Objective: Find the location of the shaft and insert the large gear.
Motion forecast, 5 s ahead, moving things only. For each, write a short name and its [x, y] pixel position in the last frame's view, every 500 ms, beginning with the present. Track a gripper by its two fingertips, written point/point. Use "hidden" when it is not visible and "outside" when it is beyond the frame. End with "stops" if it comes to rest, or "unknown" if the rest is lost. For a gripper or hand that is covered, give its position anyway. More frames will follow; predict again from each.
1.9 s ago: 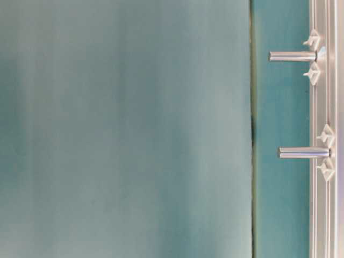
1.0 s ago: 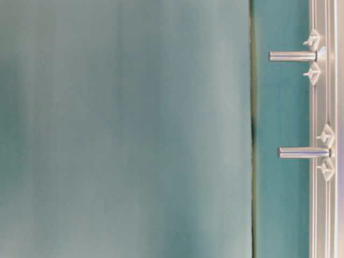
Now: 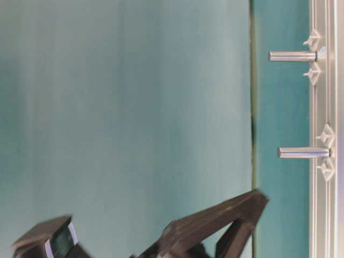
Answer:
black robot gripper: [264, 197]/[261, 194] [317, 187]/[313, 184] outside outside outside outside outside outside outside outside outside

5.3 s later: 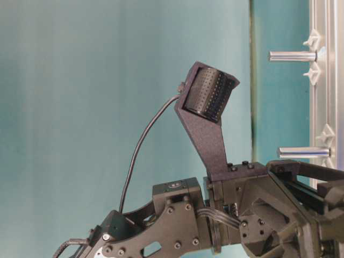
large blue gear: hidden hidden hidden hidden hidden [283, 141] [224, 110] [193, 94] [181, 79] [201, 61] [229, 56]
black robot gripper: outside outside outside outside outside [278, 143]/[259, 138] [217, 112]/[205, 110] [187, 97]/[178, 97] [177, 83]/[168, 82] [197, 63]/[186, 64] [226, 58]/[213, 58]

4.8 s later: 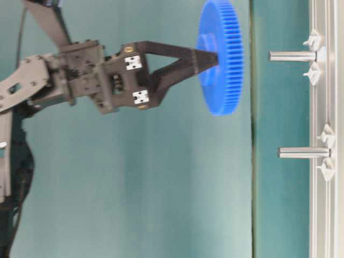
large blue gear: [221, 56] [243, 56] [260, 52] [268, 51] [266, 52] [262, 55] [269, 51] [269, 54] stops
black robot gripper: [218, 59]/[205, 59] [240, 57]/[226, 57] [258, 52]/[243, 53] [266, 51]/[250, 51] [264, 51]/[249, 52] [261, 54]/[245, 54] [269, 48]/[252, 49] [268, 53]/[252, 53] stops

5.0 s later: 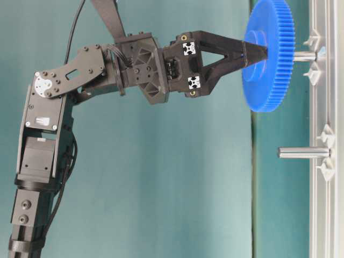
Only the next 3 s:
large blue gear: [269, 54] [269, 54] [274, 54] [296, 55] [305, 55] stops
black robot gripper: [267, 53]/[252, 53] [268, 53]/[252, 53] [265, 53]/[249, 53] [247, 50]/[231, 51] [240, 48]/[222, 50] [233, 45]/[212, 48] [215, 47]/[198, 49]

